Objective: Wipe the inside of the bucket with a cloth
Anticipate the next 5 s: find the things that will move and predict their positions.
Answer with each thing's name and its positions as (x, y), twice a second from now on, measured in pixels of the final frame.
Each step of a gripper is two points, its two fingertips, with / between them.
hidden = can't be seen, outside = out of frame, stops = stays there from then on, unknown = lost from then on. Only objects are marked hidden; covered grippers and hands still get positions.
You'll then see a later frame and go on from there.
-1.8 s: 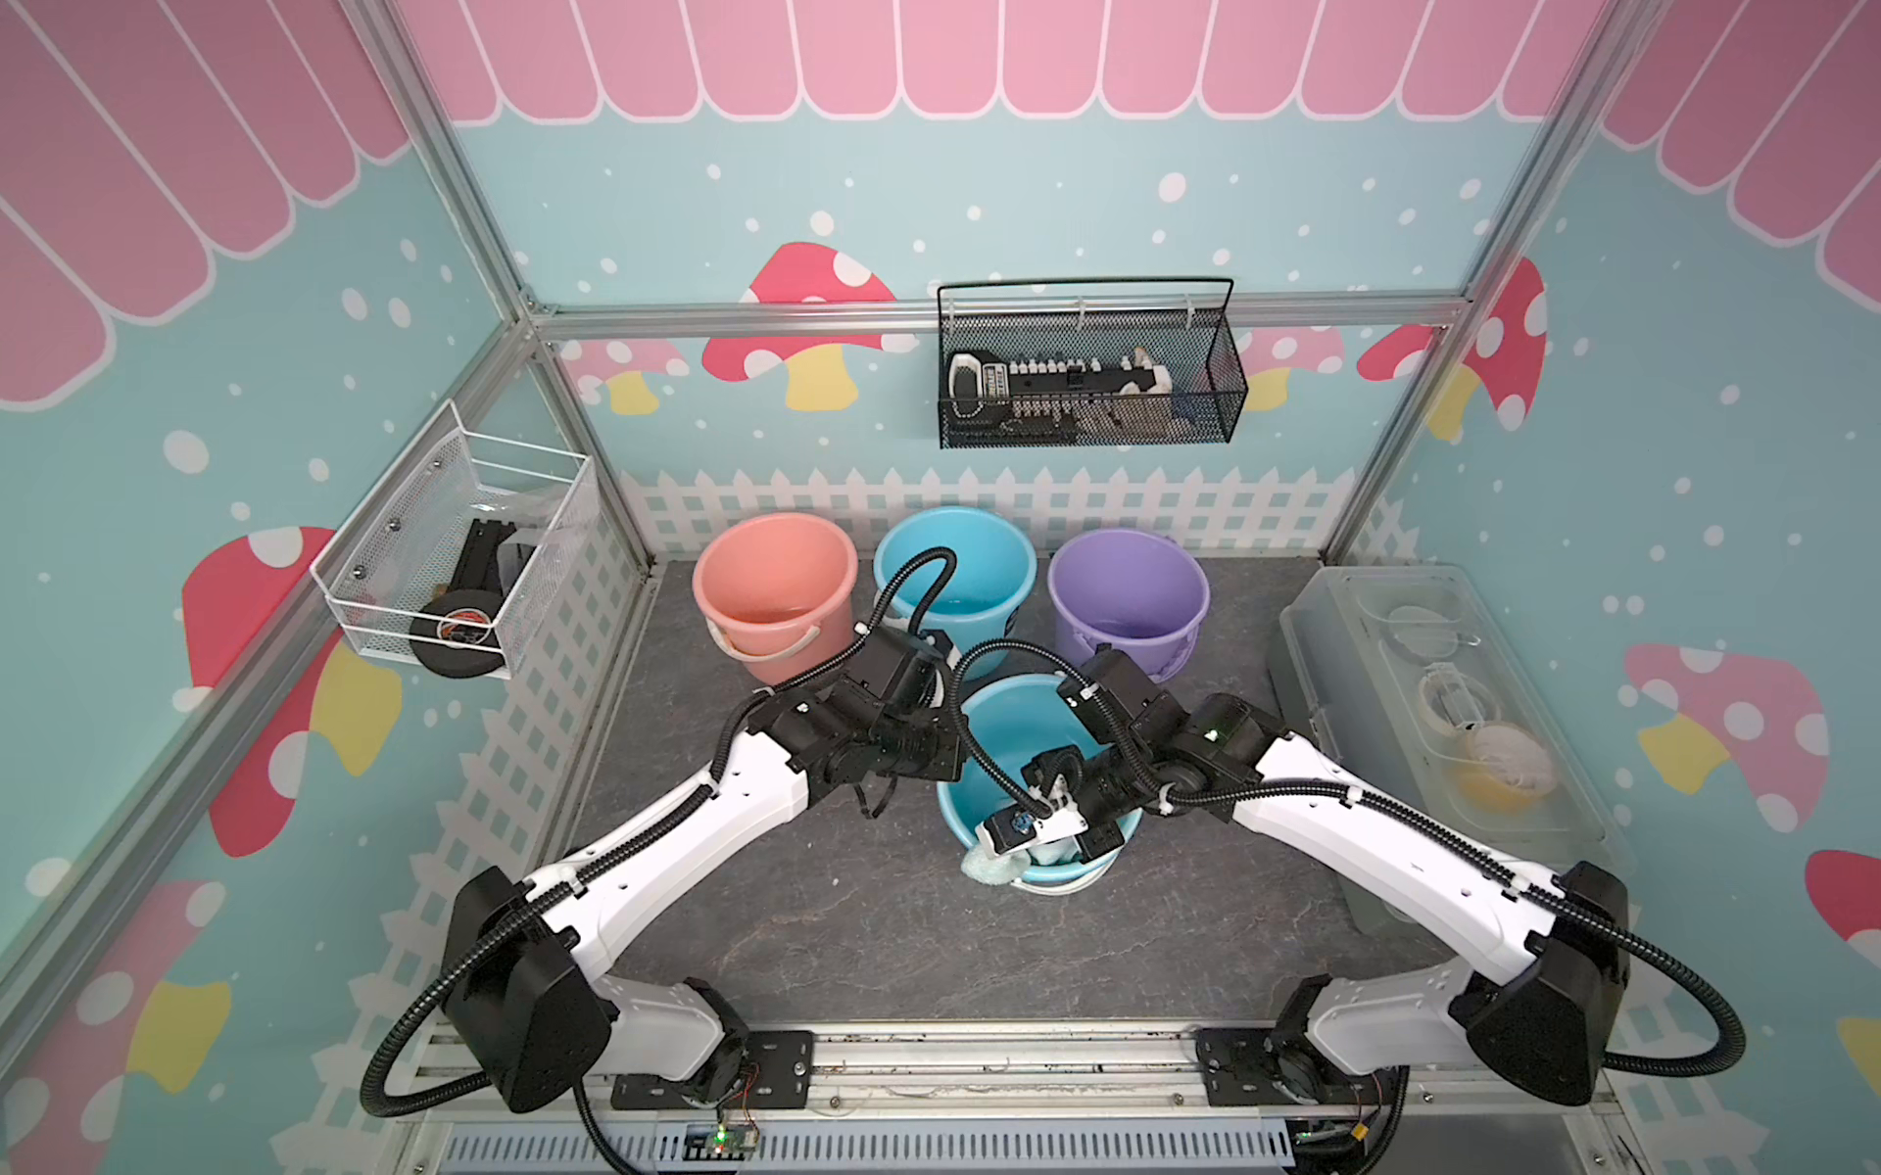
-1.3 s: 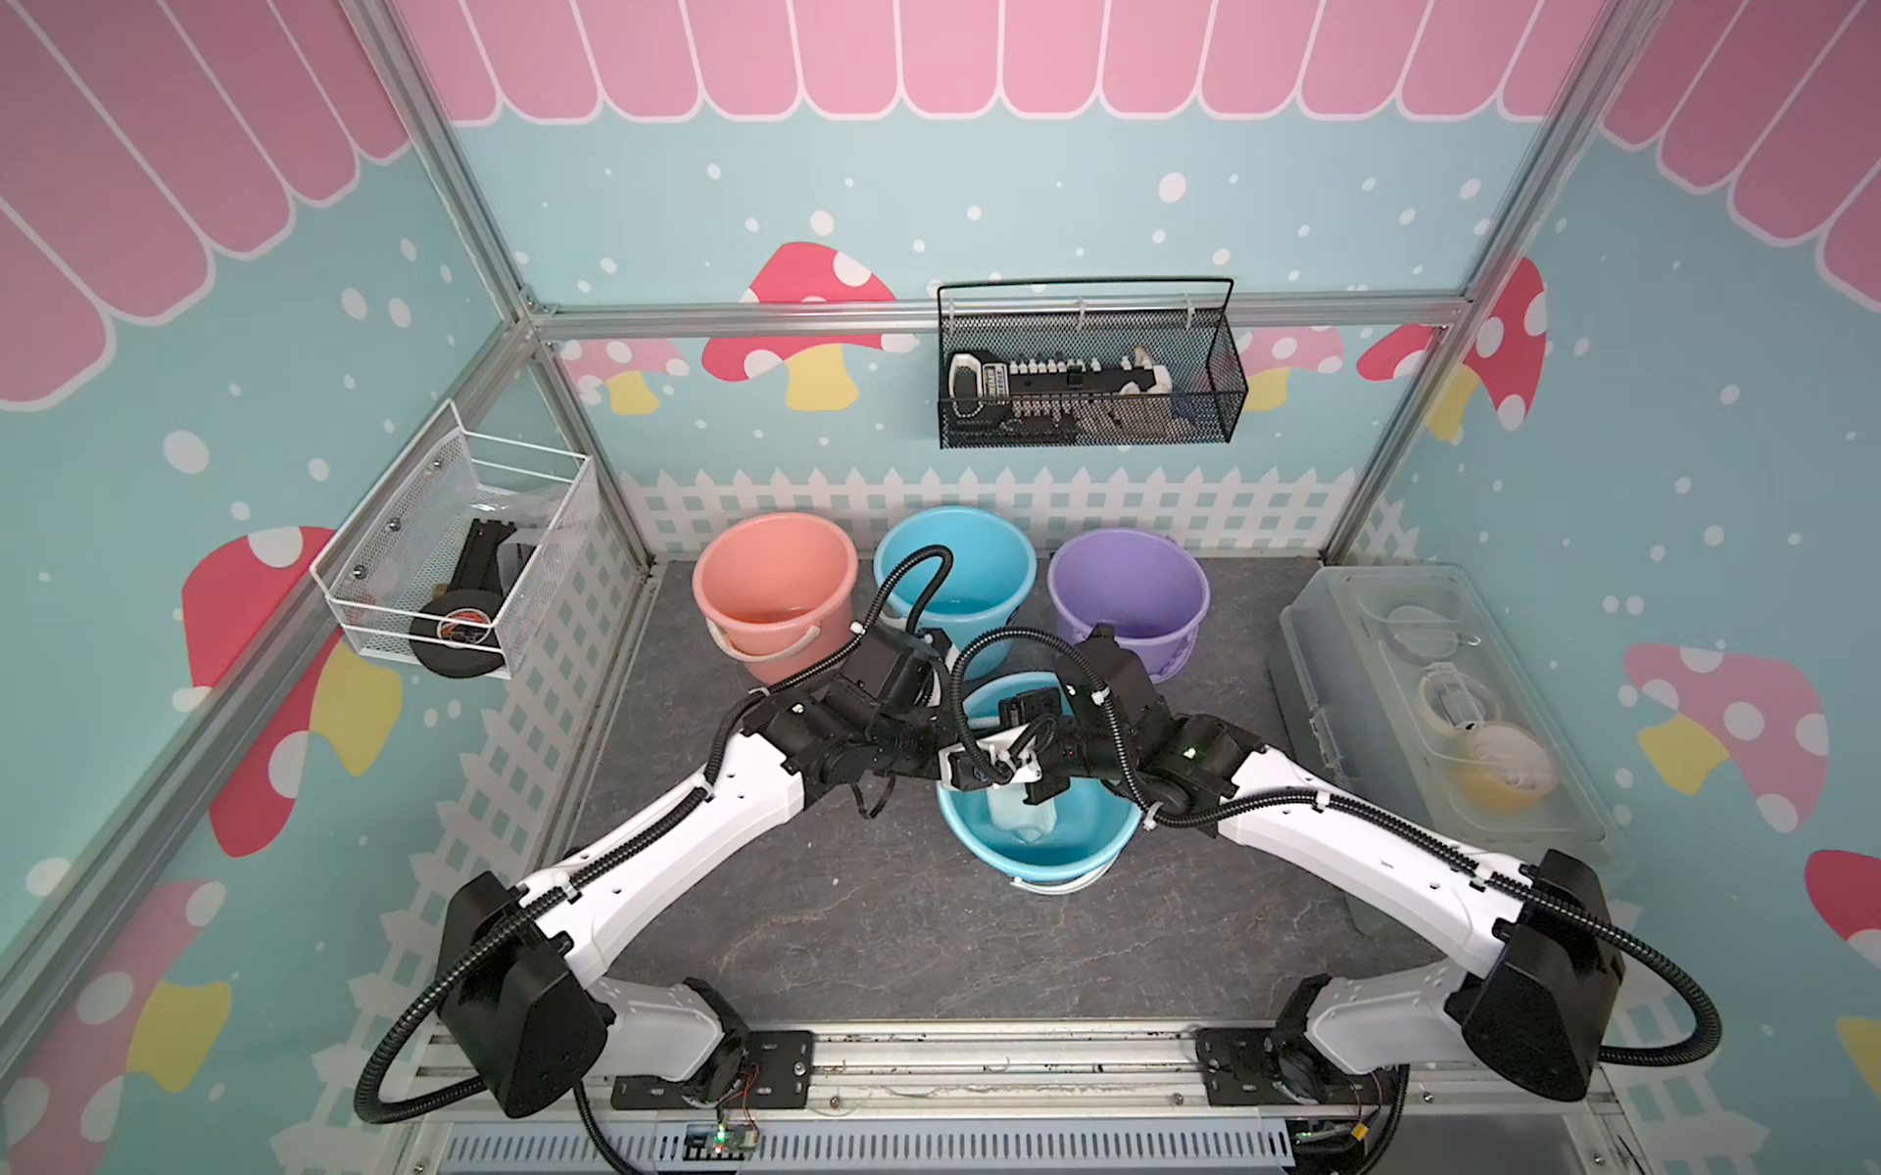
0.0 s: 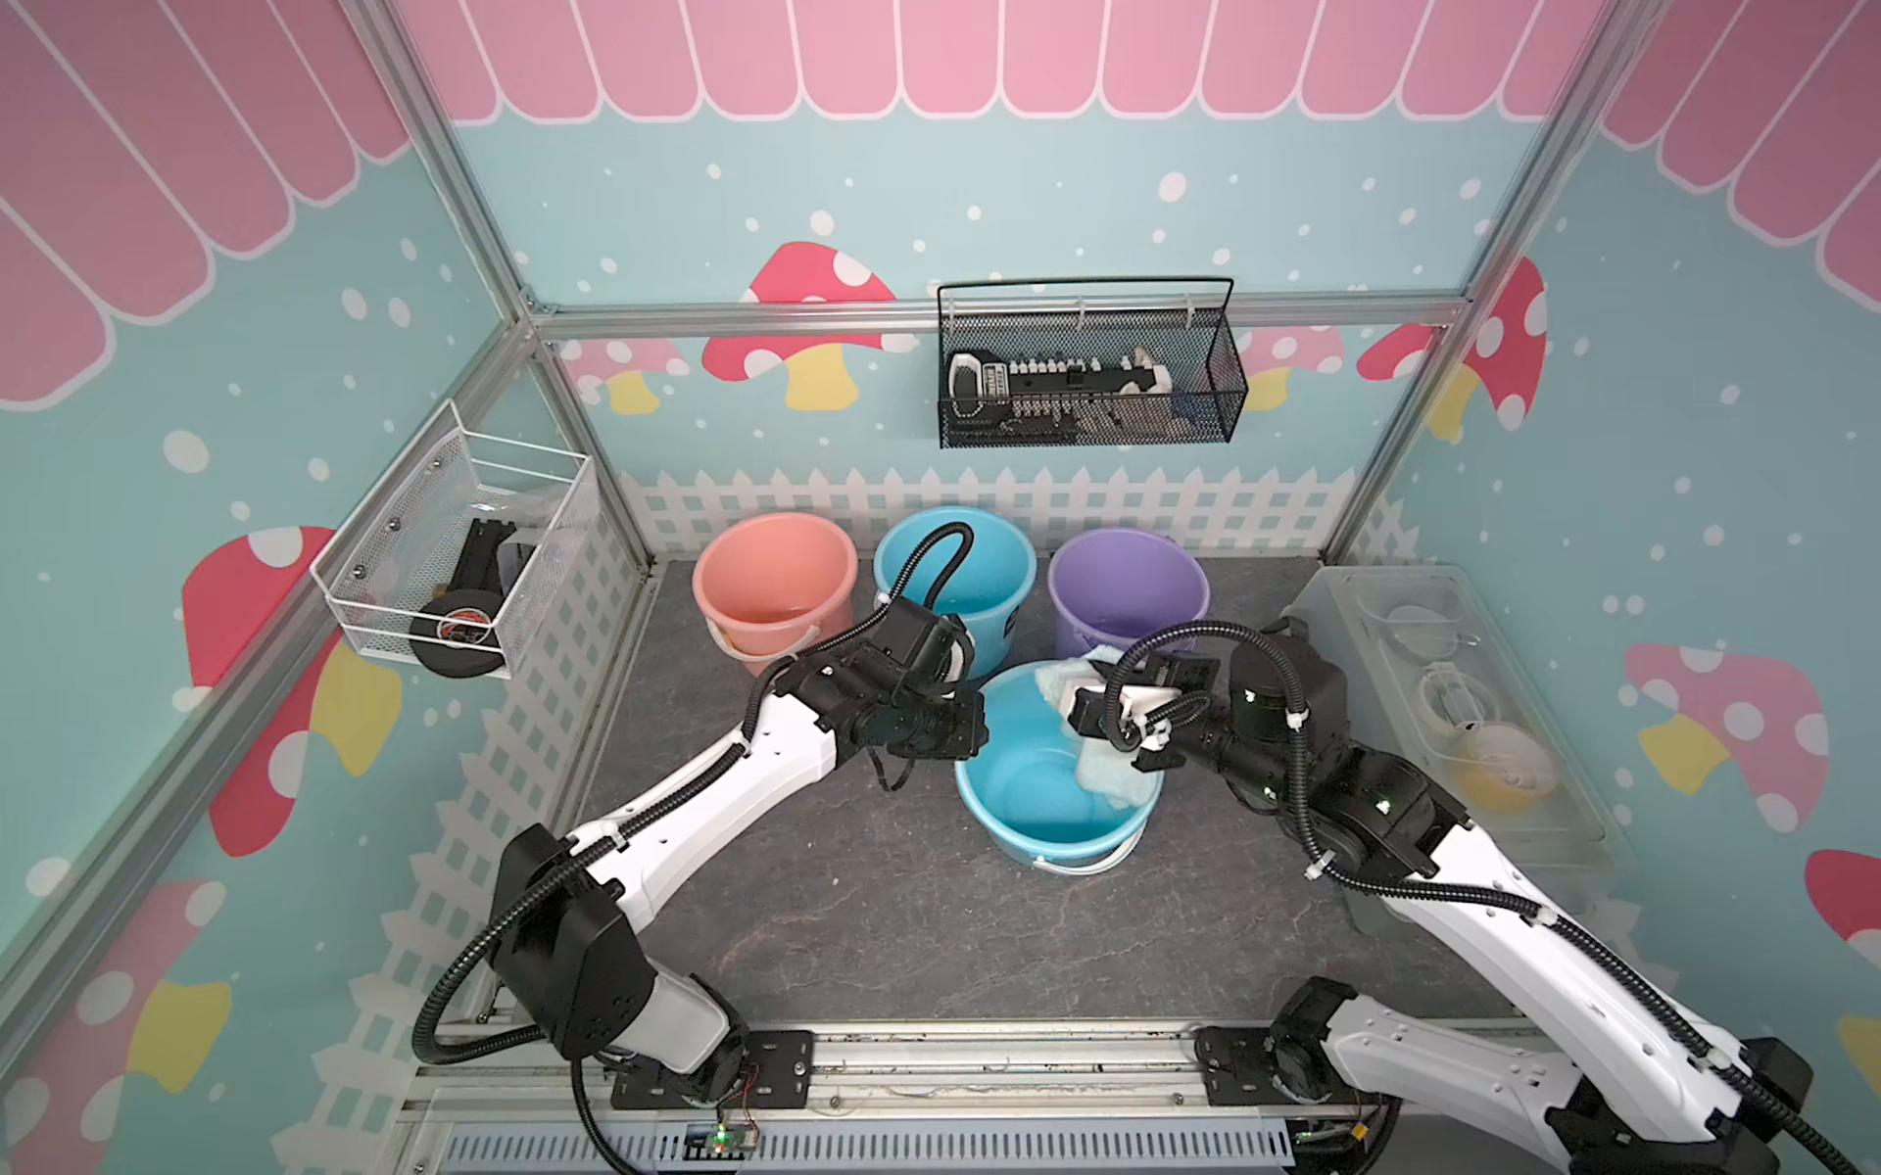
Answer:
blue bucket: (1058, 767) (1083, 771) (1128, 746) (1190, 732) (1215, 709) (1206, 684) stops
purple bucket: (1129, 608) (1124, 608) (1123, 608) (1123, 608) (1118, 599) (1112, 589) (1111, 587) (1111, 587) (1111, 587) (1092, 584) (1063, 588)
pale green cloth: (1102, 734) (1169, 648) (1196, 616) stops
blue bucket: (955, 590) (955, 590) (955, 590) (955, 590) (952, 590) (949, 590) (949, 590) (948, 590) (934, 580) (916, 567) (902, 558)
robot's left gripper: (979, 737)/(983, 737) (1007, 742)/(1011, 742) (1030, 717)/(1033, 717) (1117, 709)/(1121, 709) (1147, 675)/(1151, 675) (1122, 642)/(1147, 639) (1080, 585)/(1114, 576) (1047, 589)/(1081, 573) (1034, 591)/(1063, 574) (1031, 582)/(1043, 574) (983, 570)/(985, 568)
robot's right gripper: (1094, 667)/(1094, 665) (1208, 516)/(1210, 515) (1226, 506)/(1228, 505) (1238, 504)/(1240, 503) stops

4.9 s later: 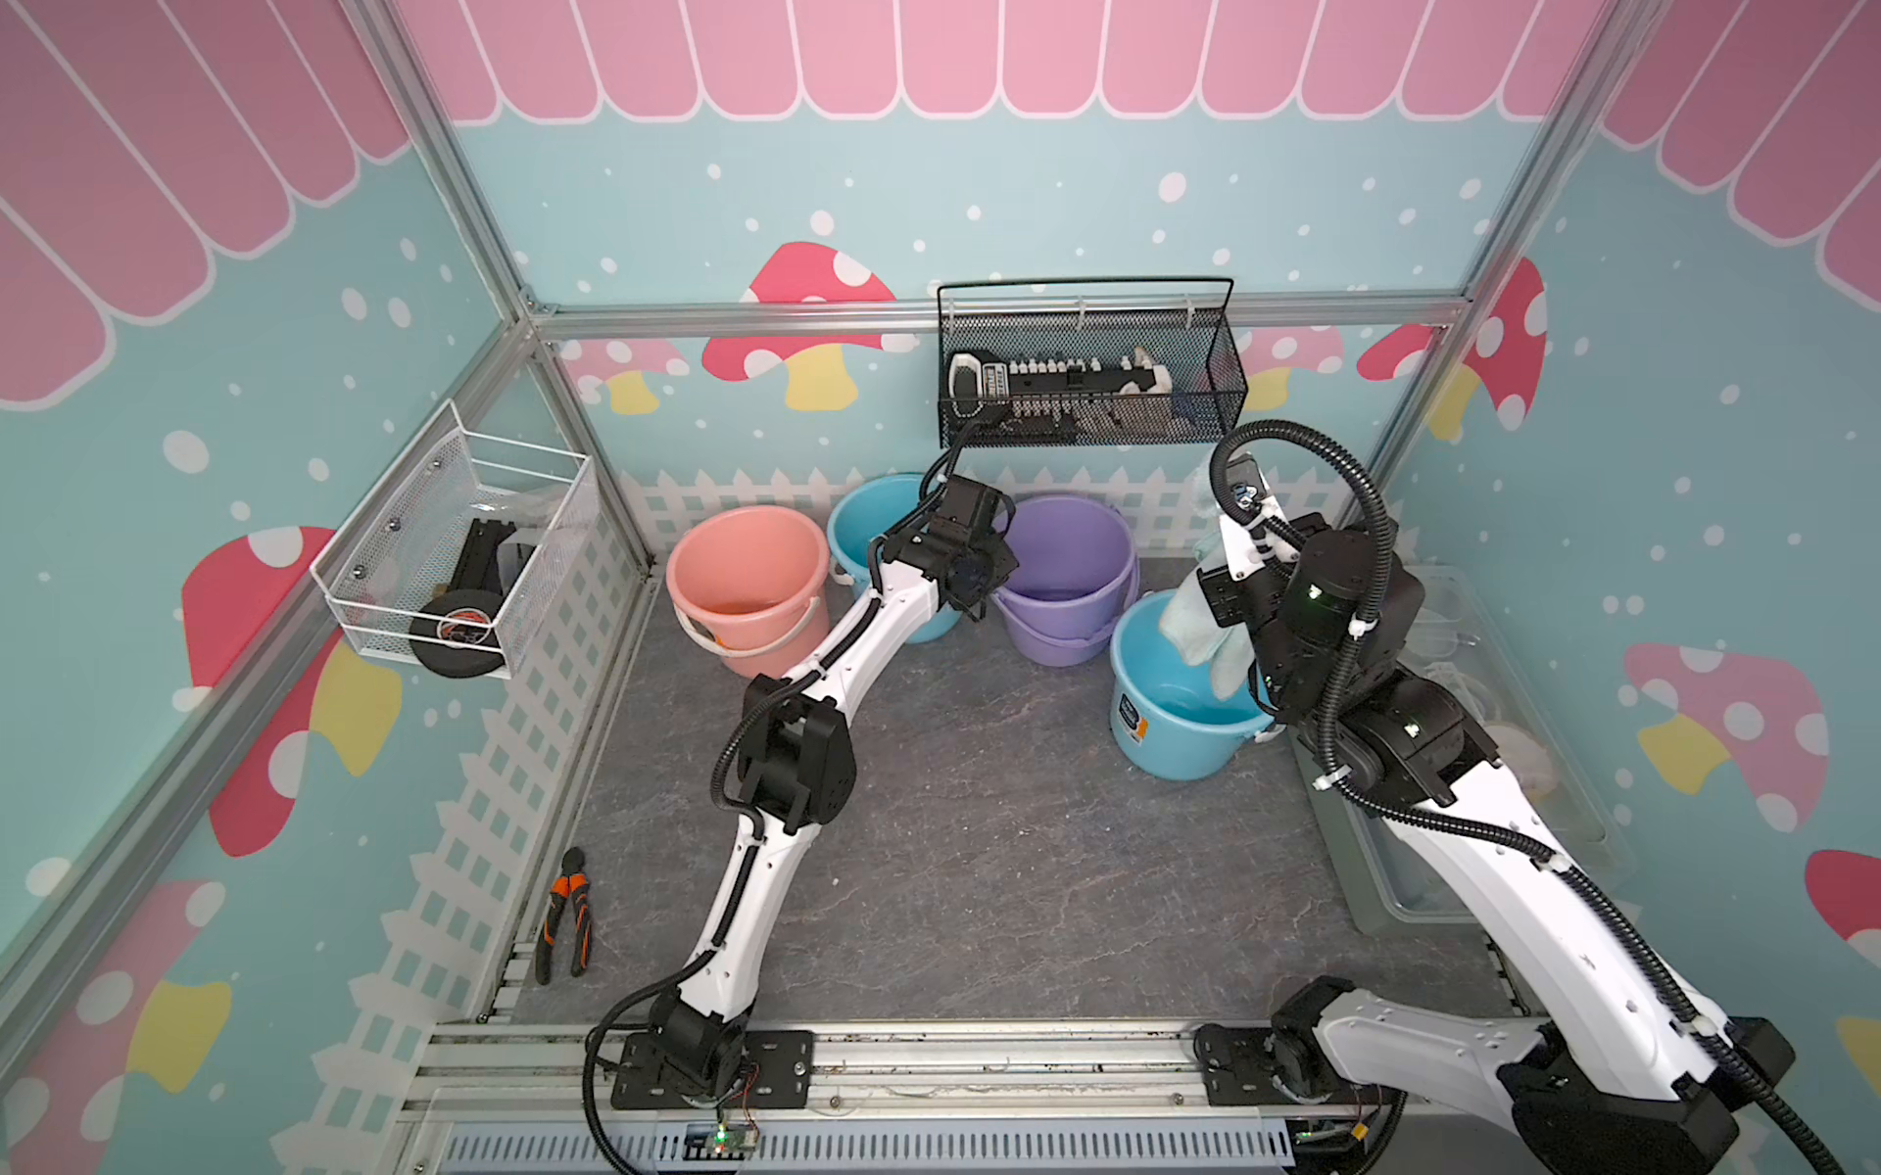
purple bucket: (1067, 579) (1048, 624) (1029, 669) (1017, 722) (1028, 792) (1023, 788) (1013, 793) (1021, 803) (1026, 808) (1024, 819) (1025, 833)
pale green cloth: (1205, 623) (1186, 610) (1167, 598) (1134, 603) (1054, 685) (1029, 785) (1019, 825) (1018, 822) (1023, 820) (1014, 835) (1015, 851)
robot's left gripper: (992, 571)/(995, 569) (969, 568)/(973, 566) (950, 589)/(954, 587) (948, 700)/(952, 699) (956, 748)/(960, 748) (951, 733)/(955, 734) (947, 743)/(951, 744) (955, 752)/(958, 754) (955, 753)/(958, 755) (959, 754)/(962, 756) (966, 765)/(969, 768)
robot's right gripper: (1245, 505)/(1247, 504) (1244, 509)/(1246, 508) (1239, 511)/(1241, 510) (1134, 524)/(1136, 523) (1044, 622)/(1045, 621) (1006, 743)/(1006, 742) (1013, 787)/(1010, 781) (1033, 810)/(1001, 765) (1058, 811)/(1009, 759) (1064, 840)/(1007, 795) (1051, 858)/(995, 812)

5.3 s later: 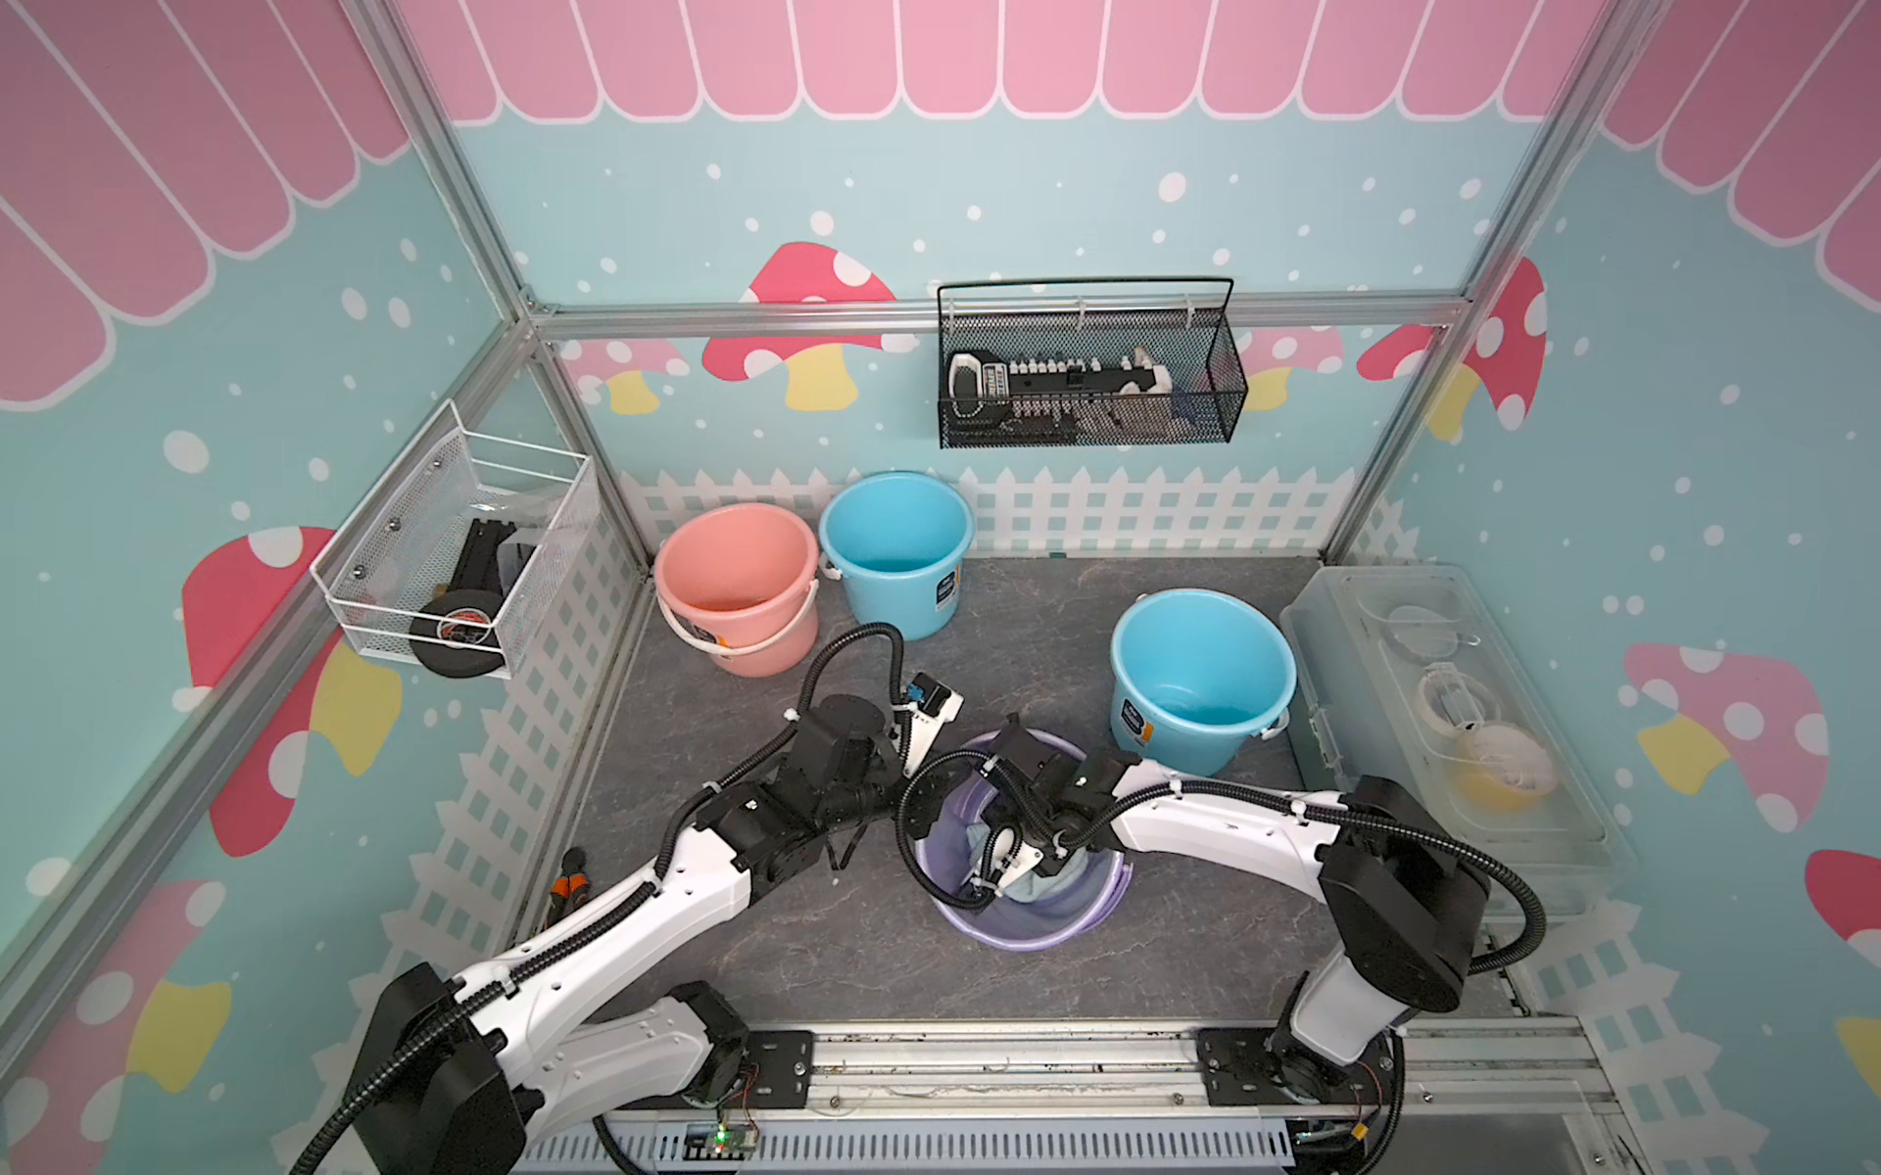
robot's right gripper: (1026, 847)/(996, 817) (991, 791)/(990, 790) (993, 745)/(993, 744) (1006, 760)/(1005, 759) (1045, 807)/(1044, 806) (1016, 887)/(1015, 886) (972, 797)/(972, 796) (1022, 774)/(1021, 773) (1038, 843)/(1037, 842) (983, 877)/(983, 876) (957, 787)/(956, 785)

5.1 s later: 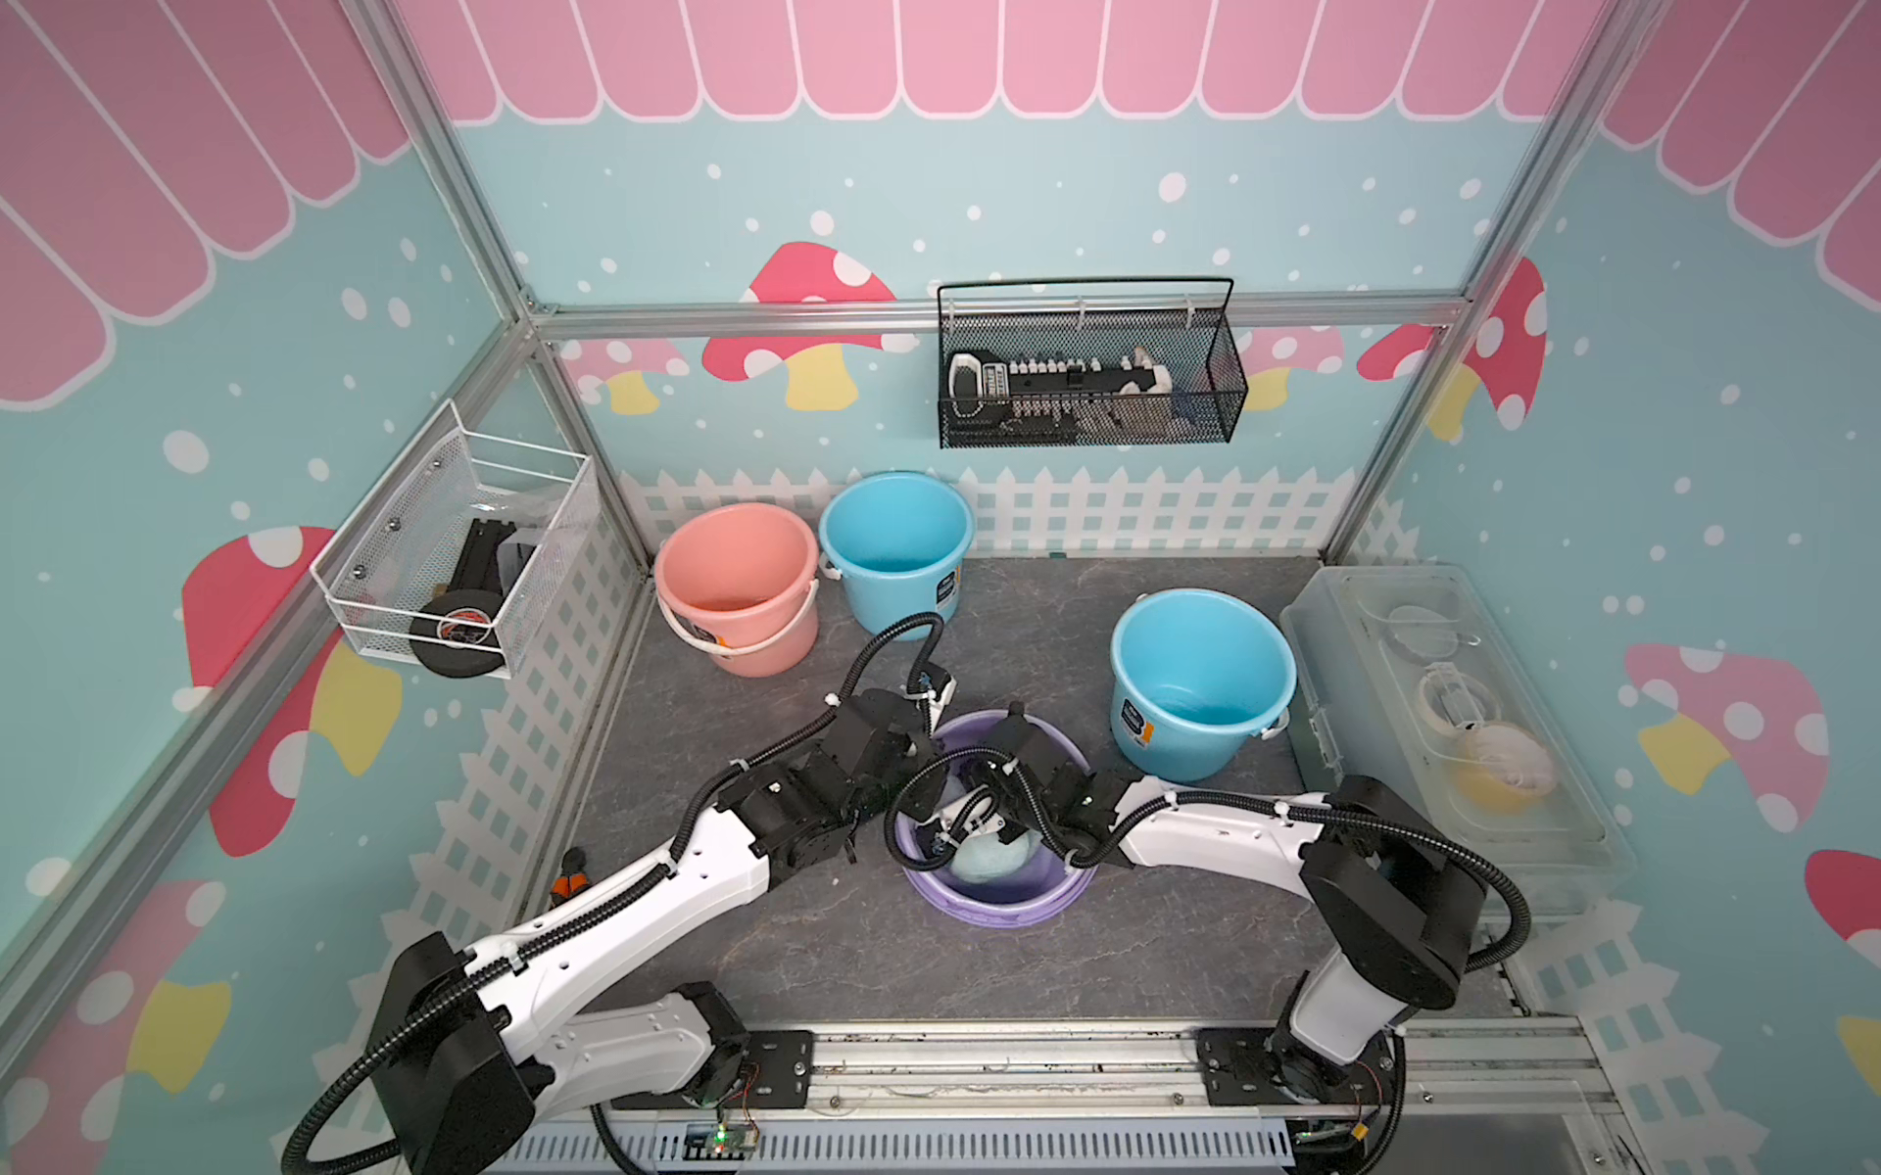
pale green cloth: (991, 846) (1007, 860) (1024, 874) (1013, 855) (1021, 806) (1014, 782) (997, 773) (1016, 810) (1033, 832) (1038, 849) (999, 852)
robot's right gripper: (967, 776)/(966, 775) (1025, 796)/(1024, 795) (1010, 868)/(1009, 867) (962, 806)/(962, 804) (994, 754)/(994, 752) (995, 714)/(994, 713) (963, 716)/(962, 715) (998, 752)/(994, 745) (1026, 817)/(995, 779) (1050, 832)/(992, 781) (1069, 863)/(1005, 815)

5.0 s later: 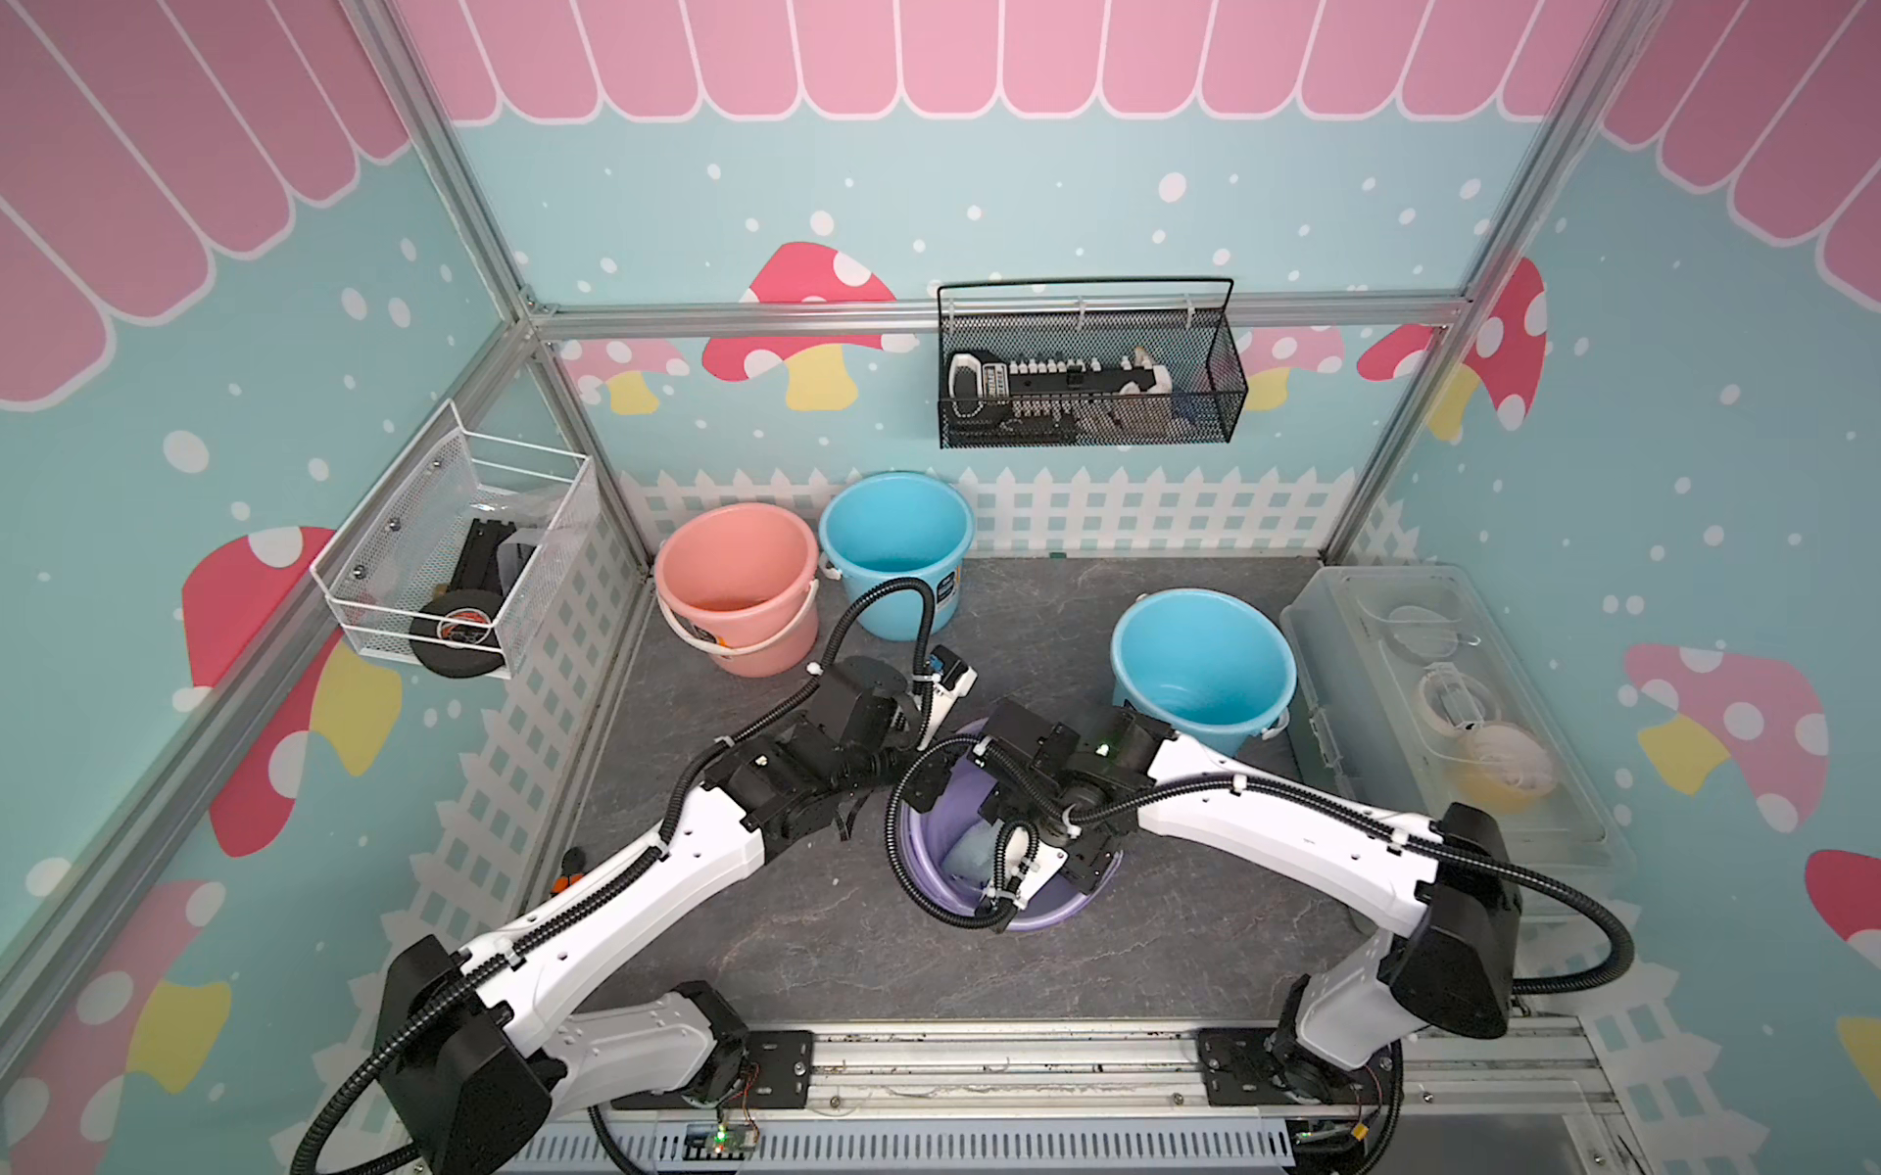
purple bucket: (1011, 822) (1017, 817) (1020, 820) (1023, 822) (1020, 835) (1018, 848) (1017, 861) (1017, 848) (1019, 836) stops
robot's right gripper: (1069, 863)/(1005, 815) (1028, 868)/(970, 825) (1033, 821)/(974, 779) (1048, 839)/(986, 800) (1062, 847)/(996, 806) (1057, 873)/(990, 831) (1032, 881)/(992, 850) (1005, 818)/(1000, 812) (1021, 759)/(1018, 756) (995, 784)/(994, 783) (1010, 780)/(1009, 779)

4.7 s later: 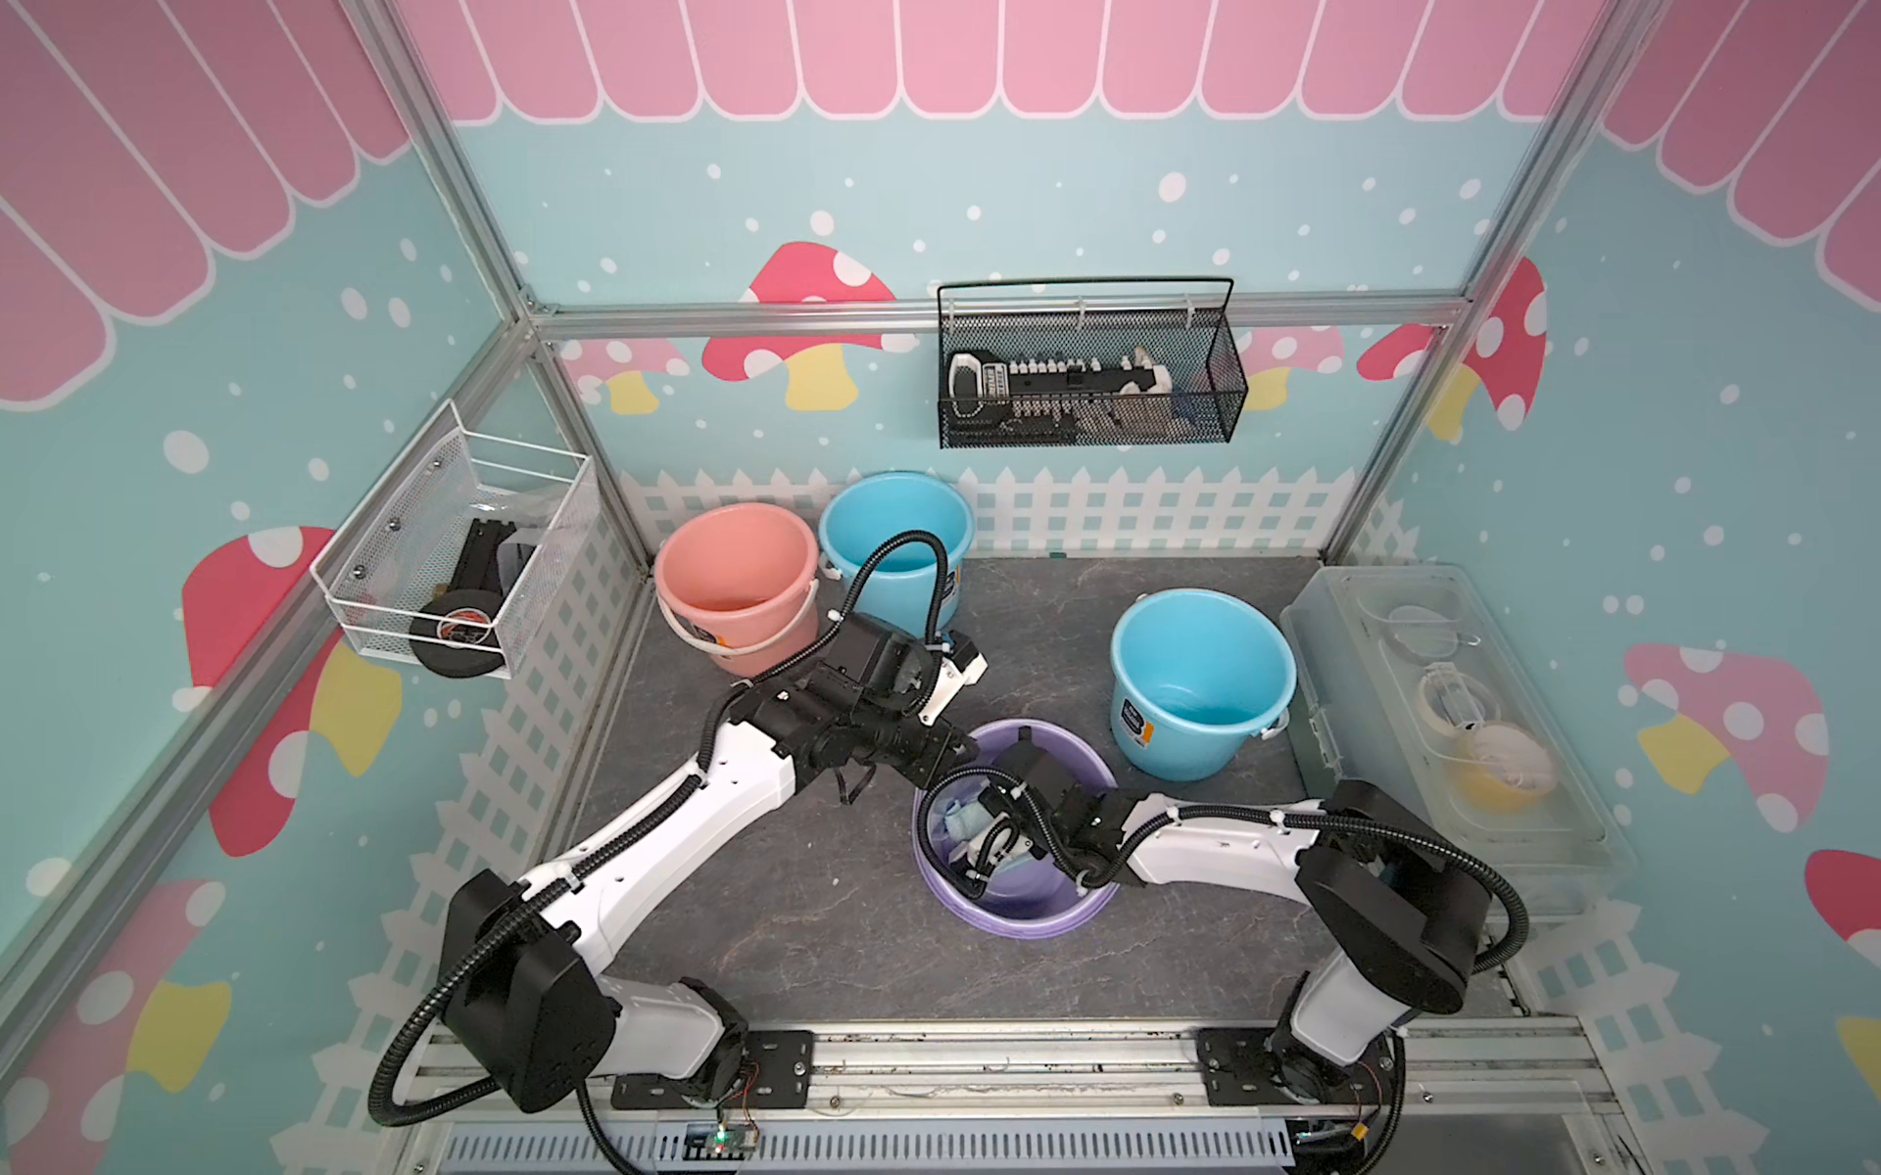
pale green cloth: (996, 843) (1008, 838) (1020, 832) (1023, 827) (1025, 824) (1059, 853) (1037, 875) (1027, 873) (1014, 846) (998, 840) (993, 837)
robot's right gripper: (996, 792)/(995, 791) (1023, 750)/(1022, 749) (1042, 766)/(1041, 765) (1017, 801)/(1015, 799) (1033, 773)/(1032, 771) (1076, 830)/(1074, 828) (1051, 870)/(1049, 867) (1027, 847)/(1025, 845) (1033, 823)/(1032, 819) (1000, 861)/(1001, 859) (983, 864)/(984, 863)

